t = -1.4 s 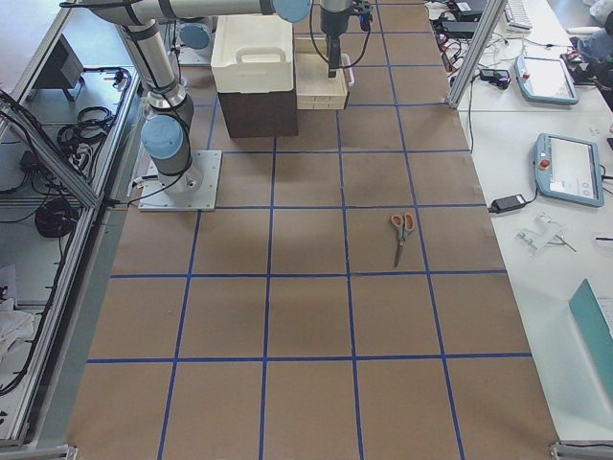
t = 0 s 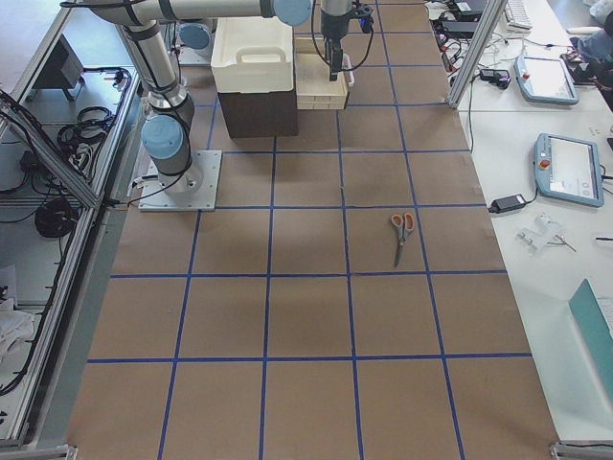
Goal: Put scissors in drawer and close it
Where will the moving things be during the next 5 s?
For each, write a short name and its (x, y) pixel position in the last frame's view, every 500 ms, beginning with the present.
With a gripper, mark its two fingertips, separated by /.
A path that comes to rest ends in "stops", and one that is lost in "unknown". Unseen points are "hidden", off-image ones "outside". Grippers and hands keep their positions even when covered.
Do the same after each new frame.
robot's right gripper: (328, 61)/(332, 80) (328, 80)/(338, 98) (329, 109)/(344, 129) (324, 149)/(345, 167) (344, 191)/(370, 204) (367, 219)/(394, 228) (366, 226)/(394, 234) (380, 237)/(407, 241) (386, 241)/(411, 244) stops

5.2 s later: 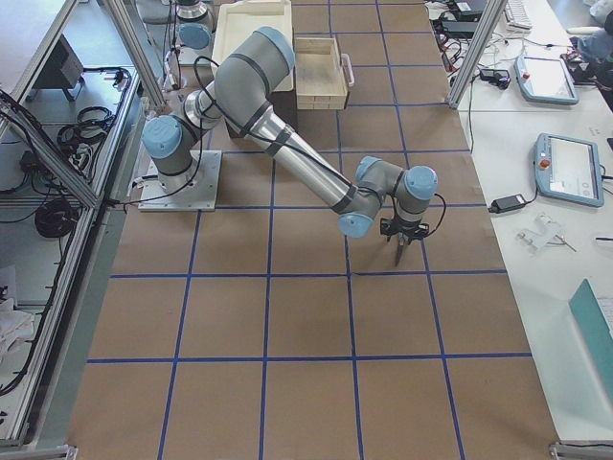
orange-handled scissors: (401, 235) (399, 232) (396, 229) (391, 207) (378, 134) (364, 91) (350, 67) (338, 55) (330, 60) (323, 67) (317, 74)
robot's right gripper: (389, 240)/(409, 243) (393, 242)/(404, 244) (394, 241)/(402, 243) (385, 223)/(393, 224) (377, 146)/(384, 146) (354, 80)/(361, 80) (341, 63)/(348, 63) (335, 61)/(342, 61) (324, 64)/(330, 63) (318, 66)/(325, 65) (315, 68)/(325, 67)

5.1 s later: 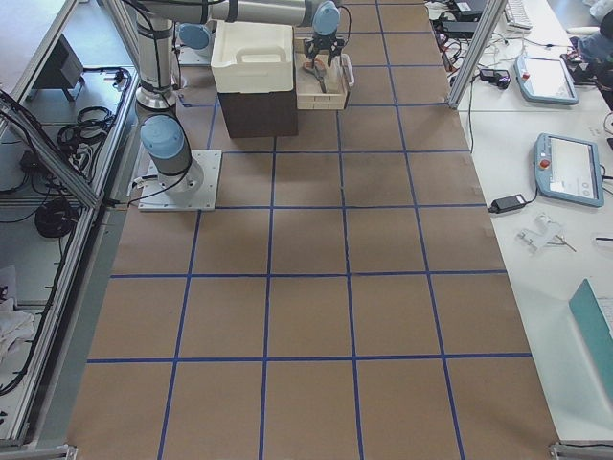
robot's left gripper: outside outside outside outside outside (350, 1)/(351, 12) (361, 20)/(361, 32) (362, 39)/(362, 51) (368, 55)/(367, 68) (368, 68)/(366, 81) (365, 73)/(362, 86)
robot's right gripper: (314, 68)/(326, 67) (314, 60)/(338, 56) (318, 43)/(344, 42) (317, 35)/(342, 42) (319, 31)/(332, 46) (318, 27)/(323, 45) (304, 31)/(303, 49) (305, 41)/(303, 58) stops

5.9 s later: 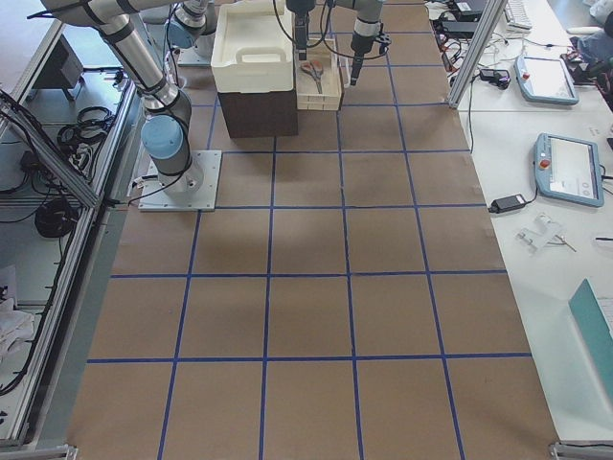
orange-handled scissors: (313, 75) (311, 75) (307, 75) (305, 75) (303, 75) (301, 75) (298, 75) hidden hidden hidden hidden
wooden drawer with white handle: (316, 74) (313, 74) (308, 74) (306, 74) (305, 74) (303, 74) (299, 74) (294, 74) (289, 74) (284, 74) (280, 74)
robot's left gripper: (355, 72)/(353, 85) (352, 71)/(350, 83) (348, 67)/(346, 79) (344, 64)/(341, 76) (338, 61)/(335, 74) (333, 58)/(330, 71) (329, 57)/(326, 69) (324, 55)/(321, 68) (319, 56)/(316, 68) (313, 58)/(309, 70) (308, 56)/(304, 69)

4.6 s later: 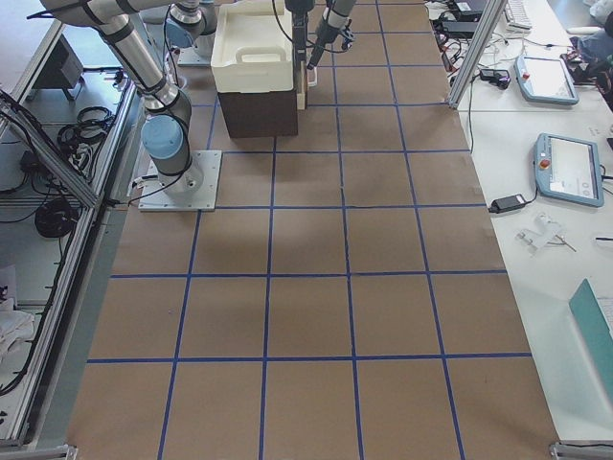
robot's left gripper: (312, 58)/(308, 70) (307, 56)/(303, 69) (303, 54)/(299, 67) (299, 53)/(295, 65) (301, 50)/(297, 63) (313, 27)/(311, 38) outside/(317, 3) outside outside outside outside

